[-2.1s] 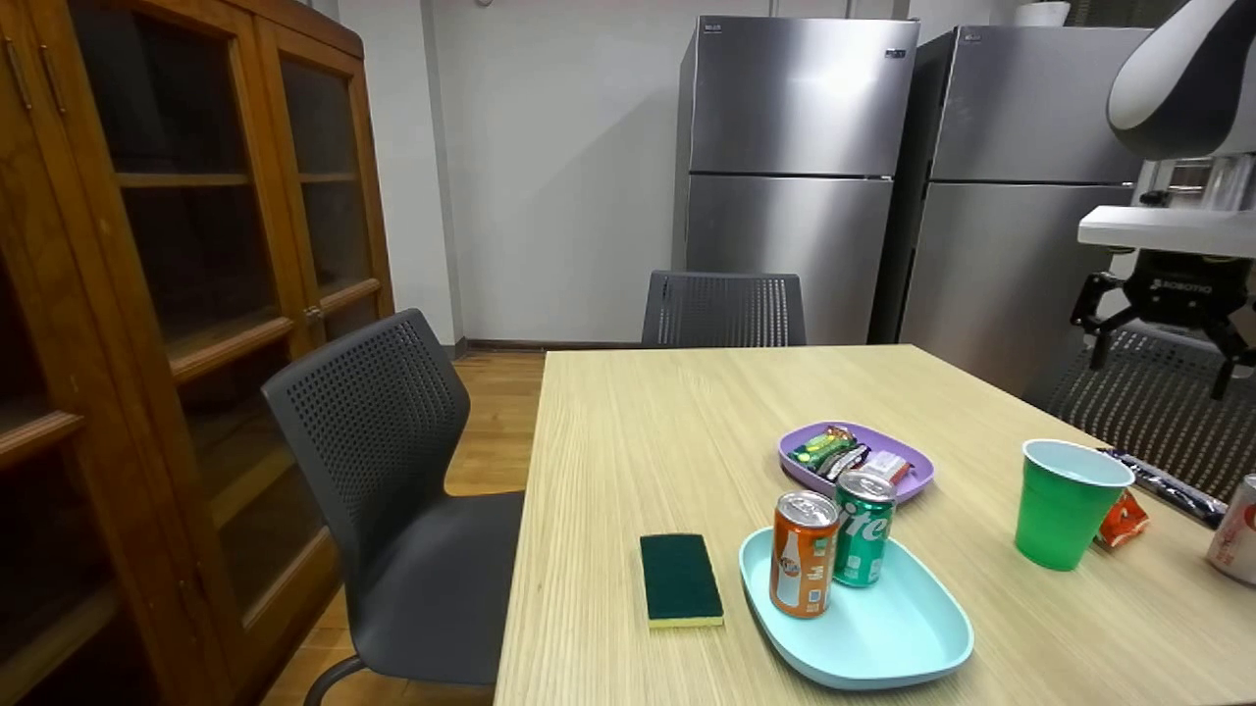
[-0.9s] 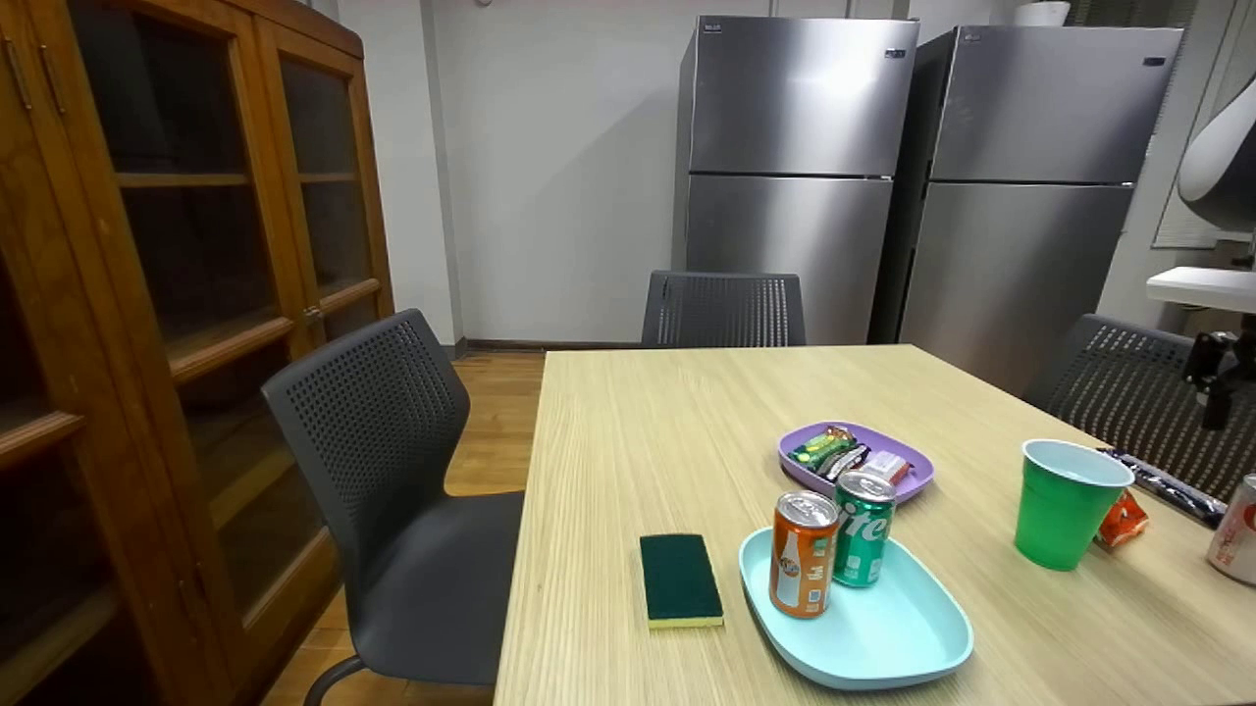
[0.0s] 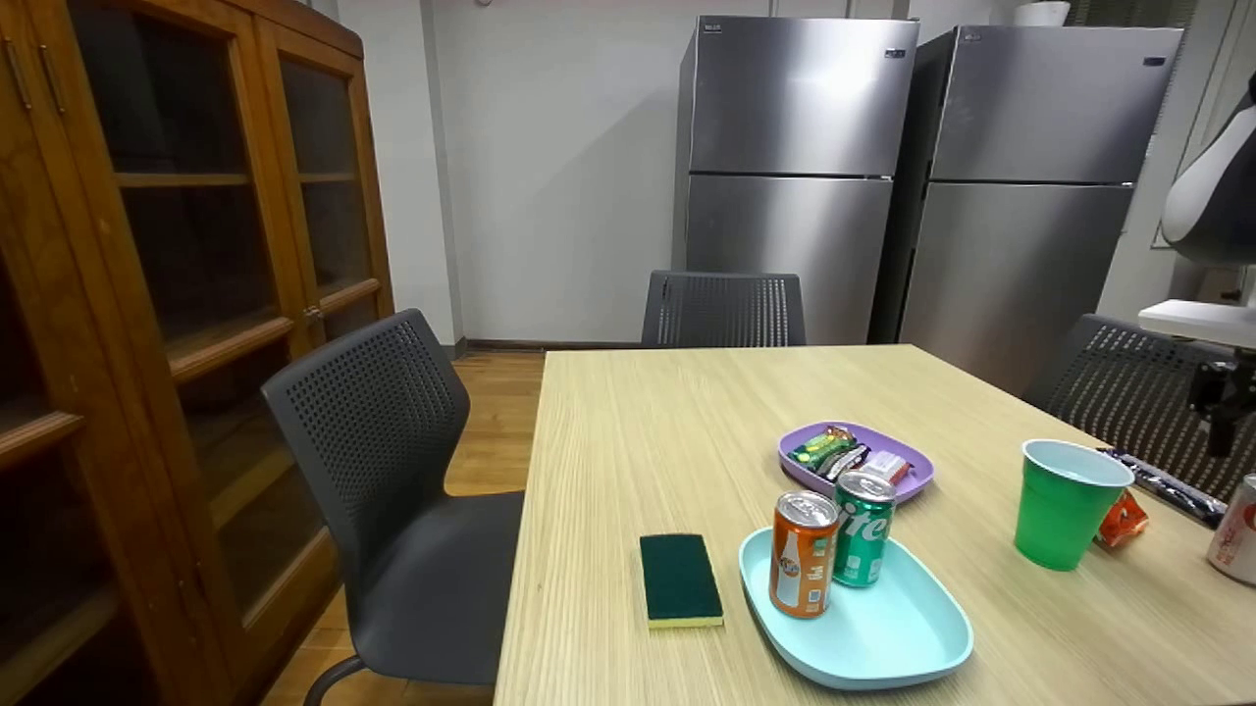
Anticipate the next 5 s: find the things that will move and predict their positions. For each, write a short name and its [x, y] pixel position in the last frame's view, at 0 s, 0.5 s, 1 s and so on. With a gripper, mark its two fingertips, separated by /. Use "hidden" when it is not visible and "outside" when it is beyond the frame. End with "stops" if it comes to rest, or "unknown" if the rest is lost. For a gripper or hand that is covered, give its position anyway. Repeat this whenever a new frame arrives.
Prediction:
silver Diet Coke can: [1246, 531] [1246, 531] [1243, 512] [1240, 491] [1236, 471] [1187, 421] [1138, 371] [1093, 339] [1054, 369] [1012, 406] [1009, 431]
gripper: outside/[1221, 458] outside/[1230, 483] outside/[1238, 498] outside/[1245, 501] outside/[1224, 445] outside/[1192, 360] [1193, 335]/[1122, 316] [1146, 329]/[1071, 313] [1102, 355]/[1027, 341] [1057, 388]/[981, 378] [1055, 408]/[977, 401]

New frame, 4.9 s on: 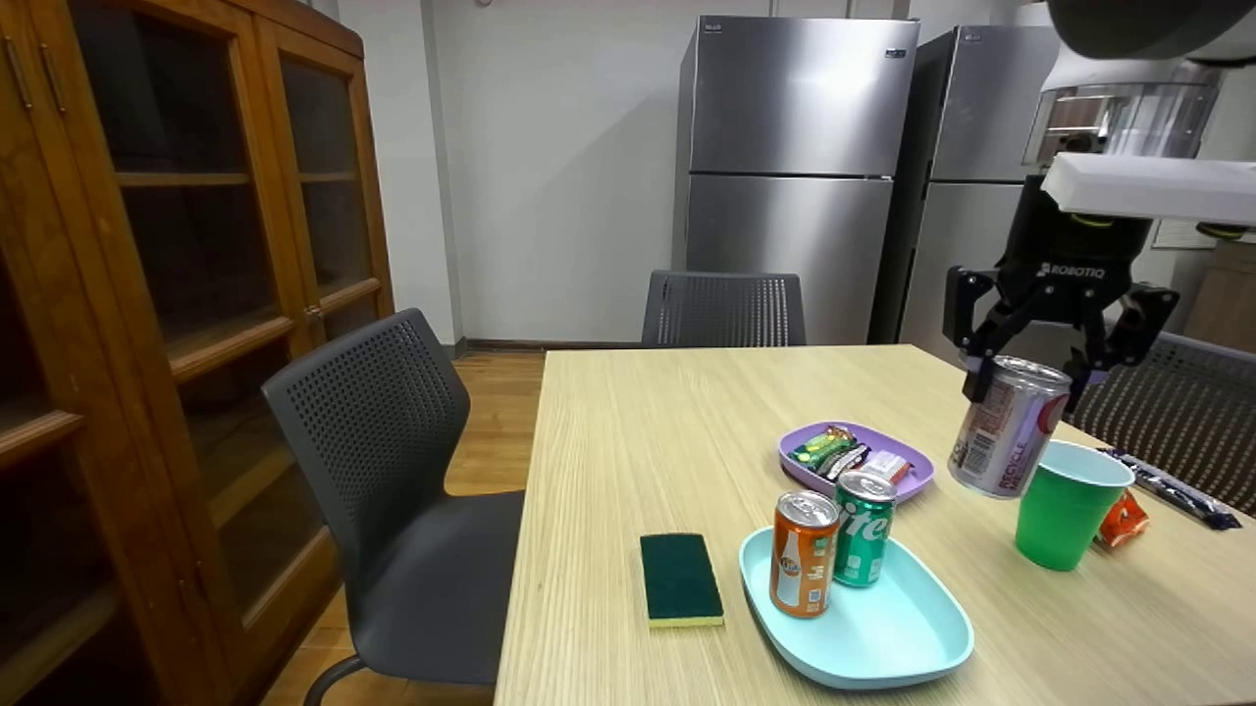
silver Diet Coke can: [1009, 428] [1012, 451] [992, 488] [971, 525] [950, 558] [935, 567] [920, 576] [911, 587] [905, 596] stops
gripper: [1054, 406]/[976, 398] [1057, 425]/[978, 422] [1036, 458]/[957, 458] [998, 489]/[926, 492] [984, 528]/[919, 539] [975, 548]/[913, 561] [952, 546]/[892, 558] [932, 553]/[874, 565] [940, 534]/[856, 550] [948, 495]/[863, 502] [1004, 430]/[910, 423]

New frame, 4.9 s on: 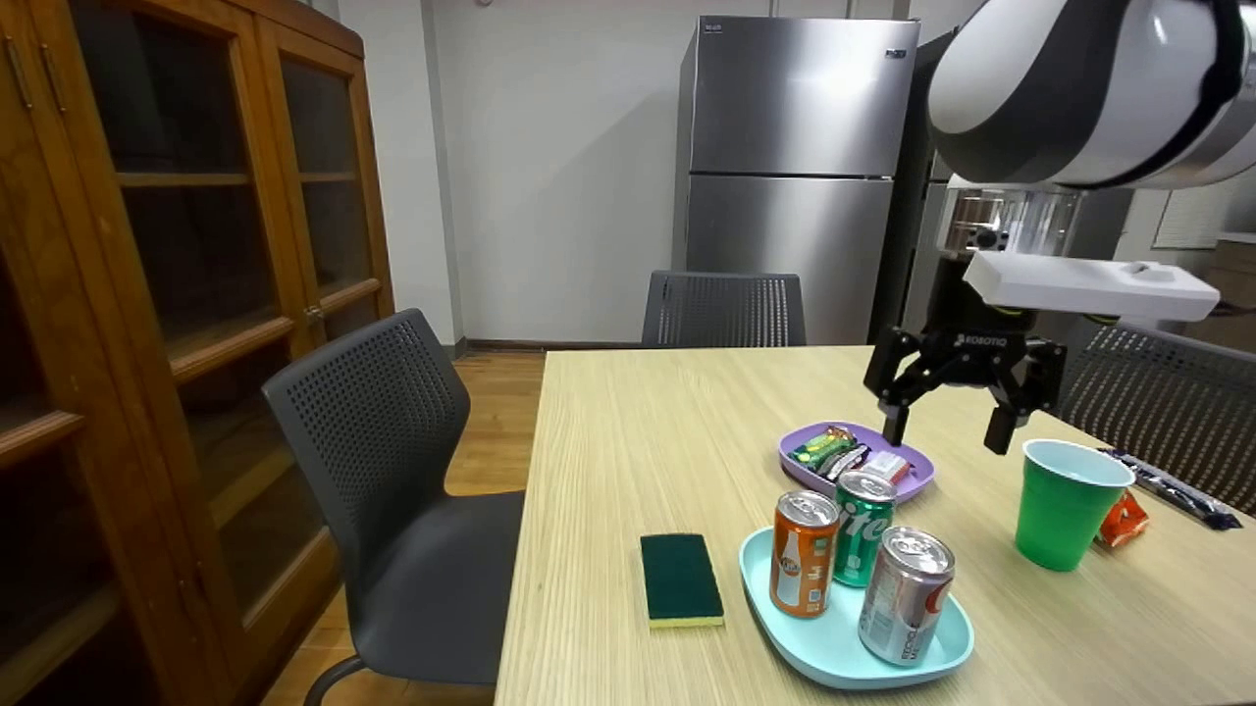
gripper: [987, 448]/[895, 444] [1053, 394]/[955, 380] [1129, 363]/[1028, 346] [1188, 365]/[1088, 352] [1186, 371]/[1087, 358] [1207, 373]/[1105, 360] outside/[1157, 370] outside/[1184, 401] outside/[1186, 430] stops

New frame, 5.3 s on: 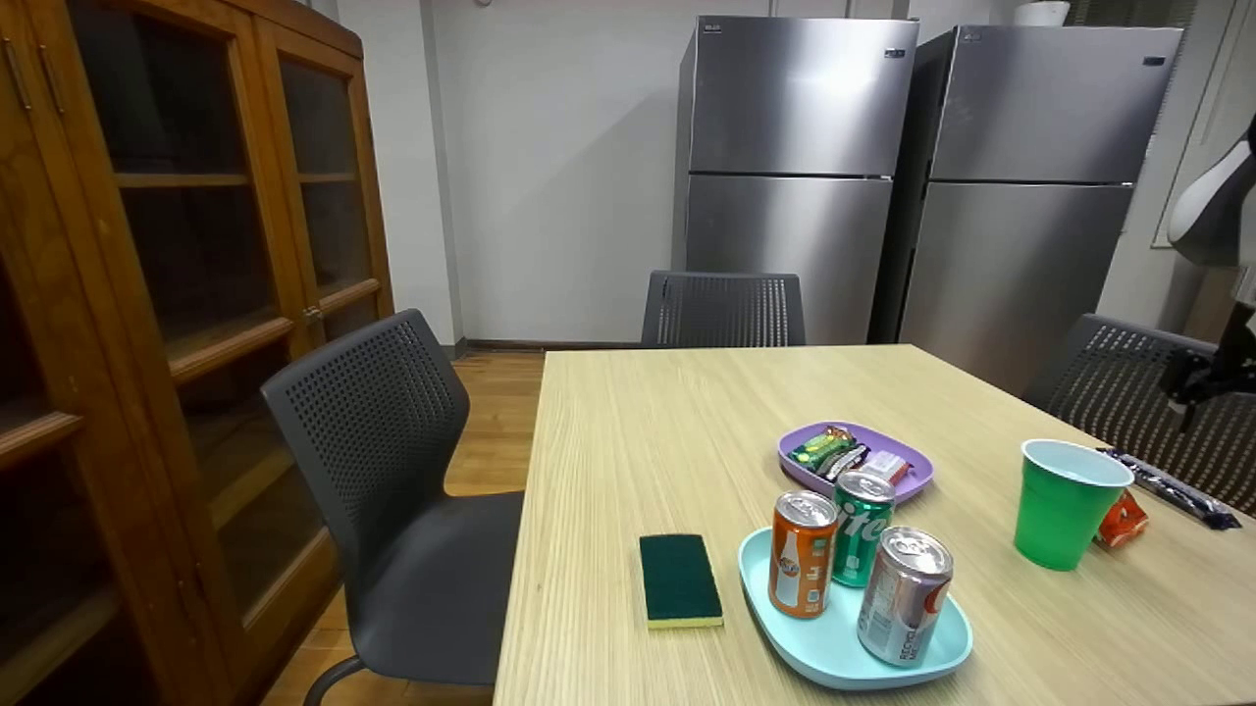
long dark-wrapped snack bar: [1170, 488] [1170, 488] [1170, 488] [1170, 488] [1170, 488] [1170, 488] [1176, 482] [1155, 450] [1107, 412] [1042, 400] [985, 404]
gripper: outside/[1185, 433] [1254, 462]/[1168, 453] [1244, 479]/[1164, 476] [1238, 482]/[1166, 485] [1222, 491]/[1155, 496] [1189, 493]/[1151, 497] [1179, 492]/[1164, 493] [1170, 454]/[1156, 456] [1112, 421]/[1100, 422] [1051, 406]/[1039, 408] [980, 412]/[970, 414]

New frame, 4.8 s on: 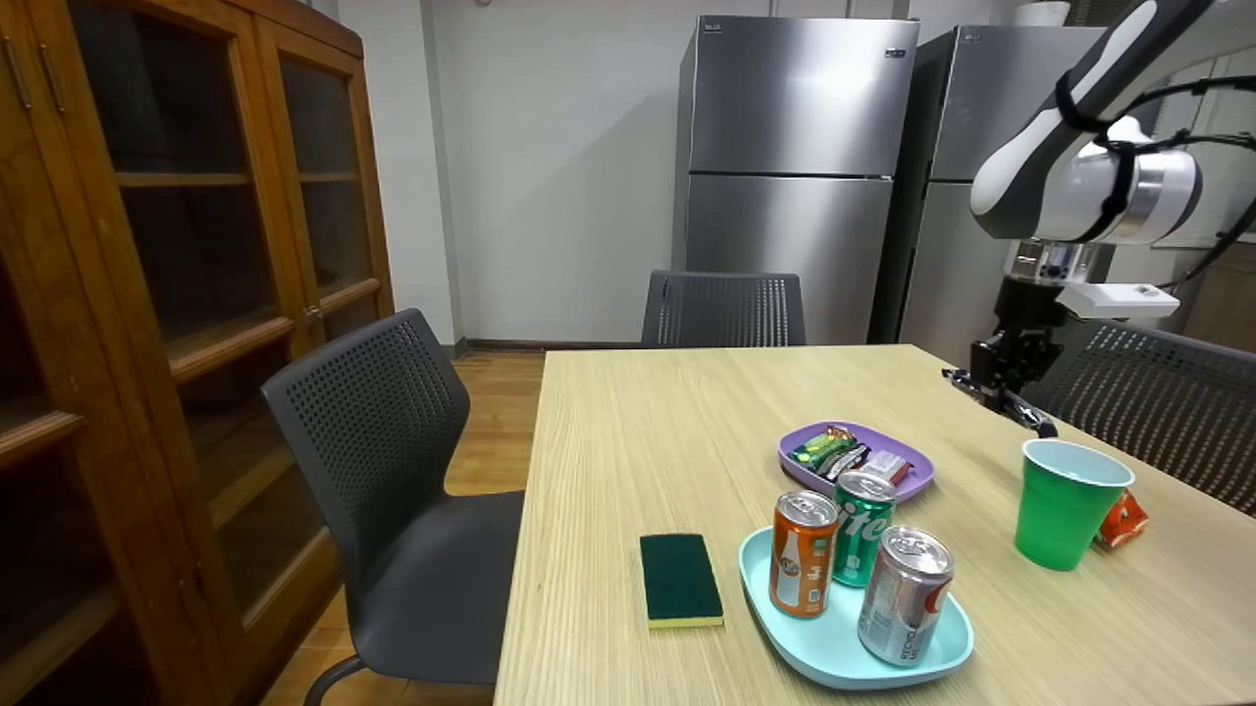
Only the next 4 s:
long dark-wrapped snack bar: [999, 400] [965, 410] [930, 420] [899, 429] [882, 436] stops
gripper: [1005, 410]/[995, 412] [955, 416]/[945, 418] [924, 431]/[916, 434] [902, 437]/[895, 440] [884, 441]/[878, 445] [893, 432]/[874, 443] [934, 393]/[907, 409] [992, 386]/[963, 403] [1055, 392]/[1009, 405]

